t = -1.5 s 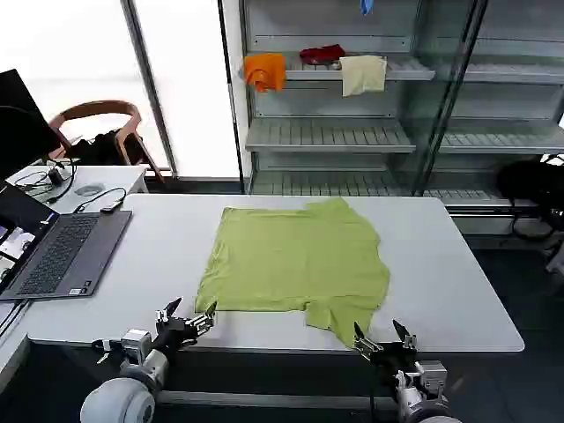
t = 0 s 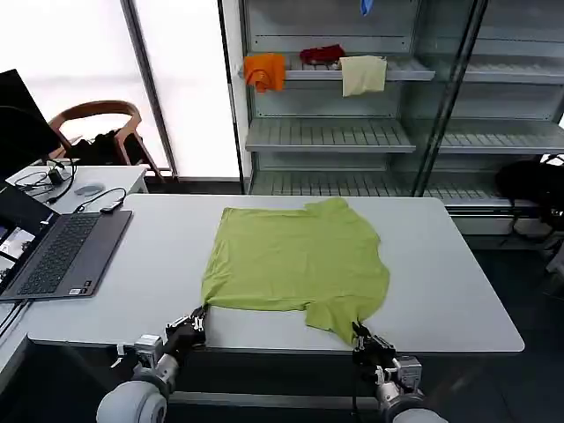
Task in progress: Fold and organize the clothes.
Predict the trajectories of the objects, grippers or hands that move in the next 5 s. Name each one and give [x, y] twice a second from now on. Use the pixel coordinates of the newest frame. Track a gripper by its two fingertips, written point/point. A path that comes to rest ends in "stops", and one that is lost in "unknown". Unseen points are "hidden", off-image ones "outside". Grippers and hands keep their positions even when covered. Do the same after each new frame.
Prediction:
green T-shirt: [299, 264] [298, 257] [298, 249] [298, 243] [298, 241] [298, 241] [298, 241] [298, 241] [299, 242] [289, 261] [281, 277]
robot's left gripper: [208, 306]/[208, 306] [208, 288]/[208, 288] [210, 264]/[210, 264] [213, 250]/[213, 250] [200, 246]/[228, 247] [195, 243]/[223, 245] [201, 259]/[229, 261] [214, 266]/[214, 266] [212, 268]/[212, 268] [199, 277]/[199, 277] [168, 305]/[200, 307]
robot's right gripper: [354, 316]/[354, 316] [362, 290]/[362, 290] [356, 259]/[356, 259] [351, 240]/[351, 240] [340, 230]/[368, 229] [353, 236]/[382, 234] [367, 258]/[390, 257] [374, 267]/[374, 267] [372, 269]/[372, 269] [362, 285]/[362, 285] [346, 311]/[378, 309]

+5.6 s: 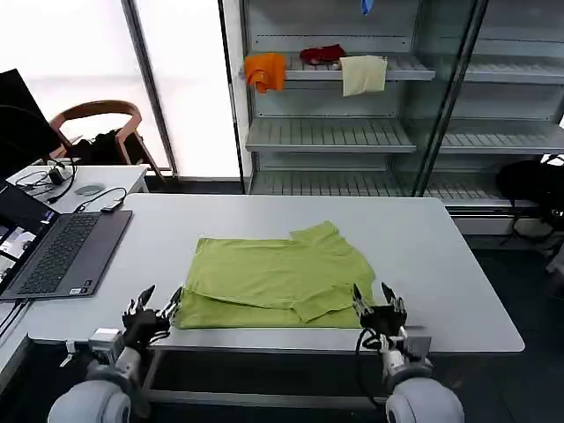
green T-shirt: [279, 281] [279, 281] [279, 281] [279, 281] [279, 281] [278, 281] [277, 280] [275, 286] [272, 289] stops
robot's left gripper: [152, 285]/[186, 287] [176, 237]/[205, 240] [187, 230]/[212, 233] [190, 235]/[214, 239] [204, 240]/[204, 240] [207, 240]/[207, 240] [202, 233]/[202, 233] [194, 244]/[194, 244] [186, 252]/[211, 256] [201, 234]/[226, 240] [221, 236]/[224, 237]
robot's right gripper: [342, 265]/[375, 262] [316, 226]/[344, 223] [314, 219]/[339, 217] [315, 223]/[340, 220] [324, 228]/[324, 228] [322, 225]/[322, 225] [326, 219]/[326, 219] [327, 238]/[327, 238] [327, 258]/[327, 258] [330, 266]/[330, 266] [330, 267]/[330, 267]

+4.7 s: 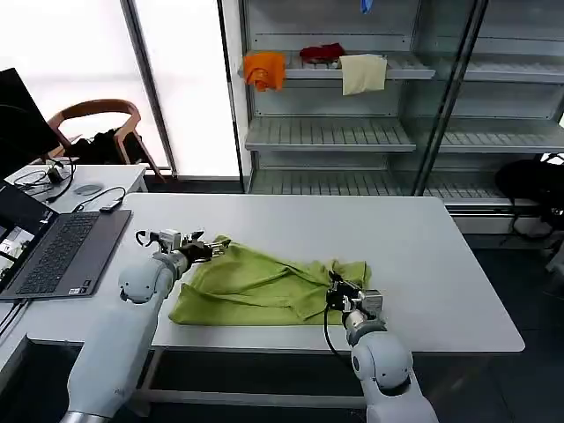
green T-shirt: [271, 290] [271, 290] [271, 289] [271, 289] [271, 291] [274, 296] [276, 298] [276, 298] [277, 298] stops
robot's left gripper: [208, 231]/[230, 237] [223, 239]/[223, 239] [226, 240]/[226, 240] [217, 232]/[217, 232] [211, 239]/[211, 239] [201, 263]/[201, 263] [192, 269]/[218, 278] [179, 267]/[207, 276] [172, 275]/[202, 278] [183, 285]/[198, 284] [196, 288]/[196, 288]
robot's right gripper: [329, 267]/[329, 267] [329, 265]/[329, 265] [329, 266]/[329, 266] [329, 264]/[329, 264] [327, 264]/[327, 264] [329, 266]/[329, 266] [321, 276]/[350, 271] [340, 269]/[370, 264] [361, 225]/[393, 225] [368, 219]/[401, 221] [371, 220]/[403, 222]

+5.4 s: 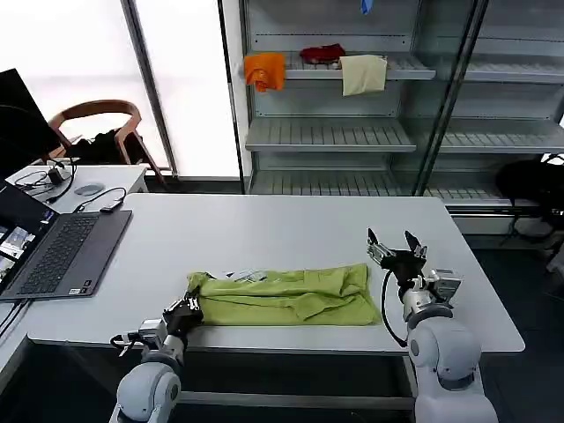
green T-shirt: [281, 298] [270, 295] [259, 293] [248, 290] [255, 292] [260, 292] [265, 294] stops
robot's left gripper: [198, 286]/[198, 286] [173, 270]/[173, 270] [141, 248]/[141, 248] [234, 249]/[234, 249] [273, 266]/[273, 266] [278, 270]/[307, 278] [285, 270]/[314, 279] [234, 245]/[263, 250] [199, 273]/[228, 275] [207, 286]/[235, 287] [220, 286]/[233, 286]
robot's right gripper: [371, 223]/[403, 225] [378, 226]/[411, 228] [378, 234]/[410, 236] [383, 238]/[415, 240] [378, 240]/[410, 242] [379, 240]/[410, 242] [369, 244]/[400, 245] [334, 253]/[363, 253] [308, 270]/[337, 267] [305, 274]/[333, 271] [310, 272]/[339, 269]

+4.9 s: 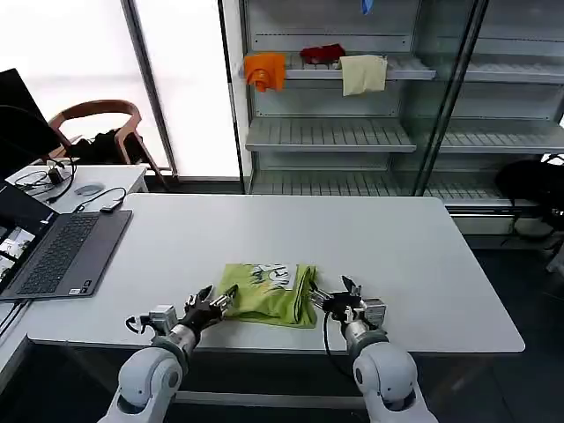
green T-shirt: [266, 294] [269, 294] [267, 293] [194, 274] [127, 254] [158, 261] [189, 268] [205, 270] stops
robot's left gripper: [219, 285]/[231, 285] [231, 287]/[231, 287] [230, 285]/[230, 285] [160, 265]/[160, 265] [97, 225]/[97, 225] [138, 229]/[138, 229] [217, 253]/[239, 273] [228, 227]/[257, 241] [167, 221]/[200, 226] [147, 231]/[180, 232] [146, 235]/[179, 236]
robot's right gripper: [310, 273]/[338, 270] [311, 271]/[339, 267] [316, 269]/[345, 265] [324, 267]/[353, 264] [333, 269]/[362, 266] [351, 275]/[380, 274] [348, 275]/[378, 274] [310, 258]/[339, 257] [249, 254]/[275, 257] [245, 272]/[245, 272] [241, 272]/[241, 272]

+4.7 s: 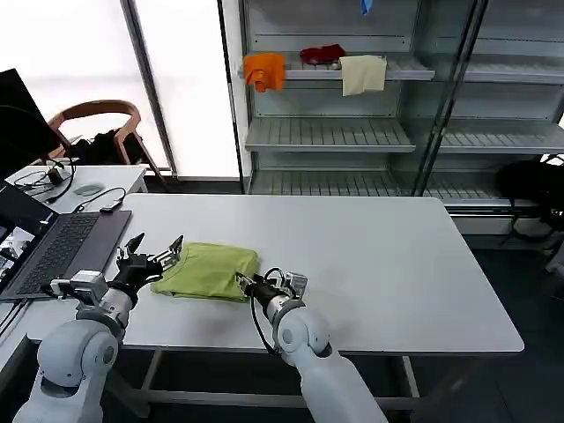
green T-shirt: [208, 271] [210, 271] [242, 266] [275, 262] [291, 259] [298, 260] stops
robot's left gripper: [147, 232]/[180, 234] [147, 238]/[180, 239] [149, 244]/[181, 244] [154, 246]/[186, 246] [155, 248]/[187, 248] [156, 249]/[188, 249] [154, 249]/[185, 248] [153, 251]/[185, 251] [151, 247]/[181, 247] [146, 248]/[176, 247] [144, 247]/[175, 247]
robot's right gripper: [242, 274]/[242, 274] [244, 268]/[244, 268] [265, 239]/[265, 239] [310, 243]/[310, 243] [325, 240]/[325, 240] [320, 242]/[348, 240] [327, 254]/[356, 249] [346, 259]/[376, 254] [418, 258]/[453, 254] [439, 254]/[476, 250] [447, 254]/[485, 250]

